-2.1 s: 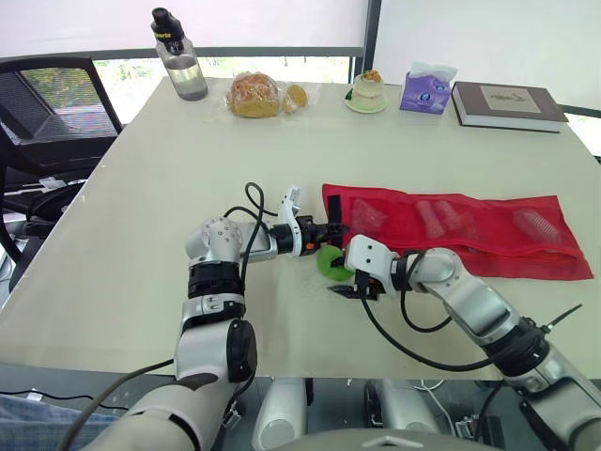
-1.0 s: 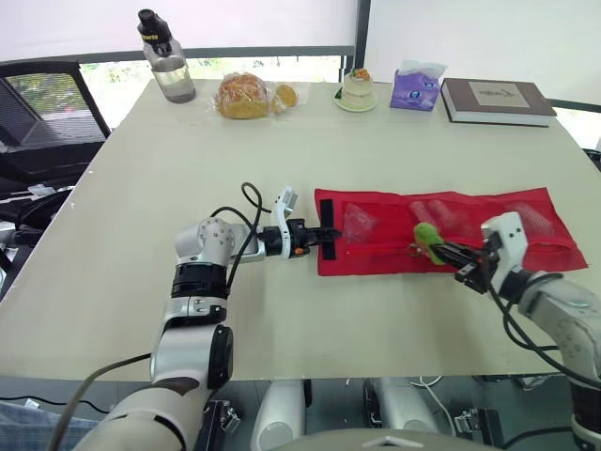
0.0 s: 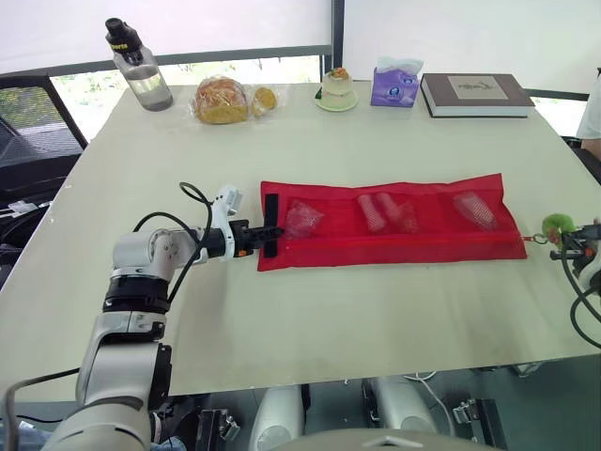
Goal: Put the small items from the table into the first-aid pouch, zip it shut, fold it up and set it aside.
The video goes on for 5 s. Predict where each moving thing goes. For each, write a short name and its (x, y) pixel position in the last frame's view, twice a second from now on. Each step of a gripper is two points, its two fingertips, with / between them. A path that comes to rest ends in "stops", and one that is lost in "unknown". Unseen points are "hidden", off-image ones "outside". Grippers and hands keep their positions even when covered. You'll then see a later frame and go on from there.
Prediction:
red first-aid pouch: (393, 224) (381, 223) (373, 222) (372, 221) (373, 221) (370, 220) (361, 216) (363, 218) (371, 223) (377, 227) (377, 226)
left gripper: (285, 230)/(282, 233) (273, 231)/(271, 234) (265, 224)/(253, 220) (270, 215)/(249, 196) (319, 221)/(306, 177) (332, 243)/(328, 191) (334, 247)/(330, 194) (335, 246)/(329, 194) (333, 242)/(326, 192) (332, 239)/(323, 190) (332, 238)/(321, 190)
right gripper: (558, 236)/(562, 231) (542, 241)/(567, 241) (510, 246)/(546, 249) (478, 247)/(510, 251) (476, 245)/(507, 252) (473, 241)/(500, 248) (464, 225)/(476, 227) (450, 232)/(455, 229) (430, 253)/(435, 247) (414, 267)/(419, 259) (410, 252)/(416, 245)

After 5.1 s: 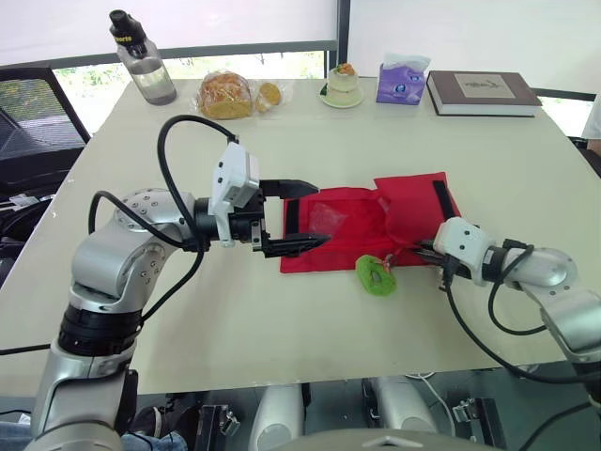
red first-aid pouch: (377, 225) (379, 225) (381, 226) (385, 226) (370, 227) (328, 228) (319, 219) (334, 214) (360, 215) (379, 217) (386, 218)
left gripper: (332, 238)/(320, 190) (304, 240)/(284, 209) (288, 234)/(267, 231) (309, 229)/(303, 235) (307, 242)/(303, 246) (267, 237)/(263, 241) (269, 214)/(266, 217) (308, 198)/(304, 201) (354, 205)/(351, 207) (390, 216)/(387, 219) (413, 228)/(409, 231)
right gripper: (409, 249)/(415, 242) (429, 276)/(444, 235) (420, 249)/(439, 204) (405, 244)/(423, 194) (401, 245)/(420, 195) (385, 234)/(398, 200) (363, 213)/(366, 205) (369, 212)/(371, 209) (400, 203)/(401, 199) (437, 214)/(444, 204) (466, 239)/(483, 216)

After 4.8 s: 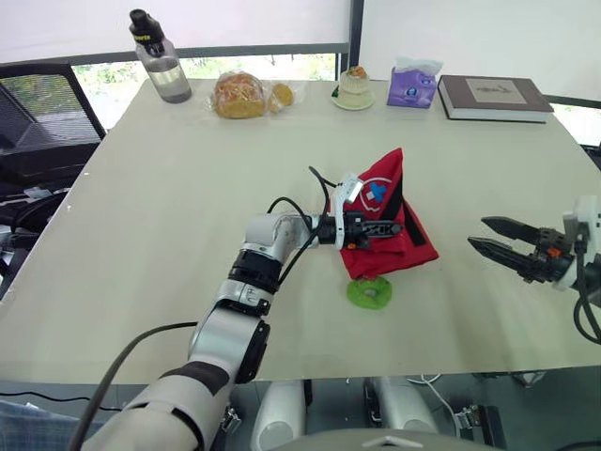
red first-aid pouch: (384, 219) (388, 216) (386, 217) (388, 217) (390, 218) (394, 222) (396, 225) (390, 224) (392, 224) (383, 223) (382, 224)
left gripper: (403, 226)/(399, 229) (428, 230)/(424, 233) (418, 240)/(413, 239) (423, 236)/(413, 227) (423, 176)/(410, 172) (415, 183)/(406, 181) (434, 230)/(429, 225) (443, 288)/(440, 281) (467, 232)/(459, 225) (383, 178)/(376, 176) (346, 169)/(337, 163)
right gripper: (467, 239)/(481, 219) (465, 240)/(485, 211) (465, 244)/(485, 216) (466, 247)/(485, 219) (467, 248)/(487, 220) (466, 247)/(487, 219) (466, 254)/(488, 225) (470, 263)/(490, 236) (471, 263)/(492, 236) (472, 261)/(493, 233) (465, 251)/(485, 226)

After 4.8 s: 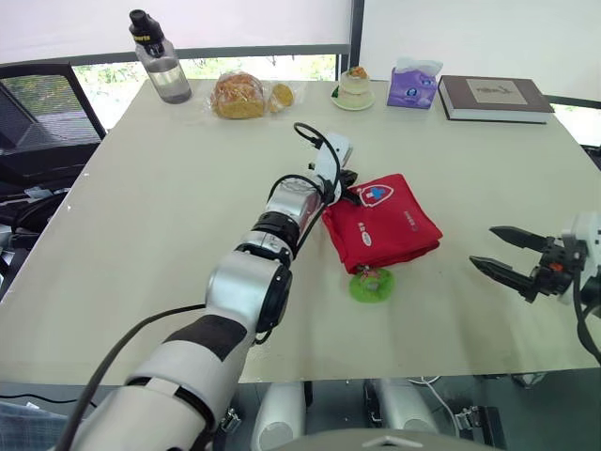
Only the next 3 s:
red first-aid pouch: (381, 224) (382, 225) (383, 225) (377, 220) (429, 199) (481, 178) (512, 165)
left gripper: (359, 175)/(351, 173) (327, 161)/(315, 148) (303, 213)/(295, 173) (306, 225)/(299, 179) (320, 207)/(307, 165) (334, 188)/(316, 151) (343, 177)/(321, 143)
right gripper: (469, 256)/(488, 228) (459, 243)/(481, 222) (405, 239)/(427, 225) (394, 242)/(399, 246) (420, 215)/(426, 218) (446, 187)/(453, 190) (461, 171)/(469, 173)

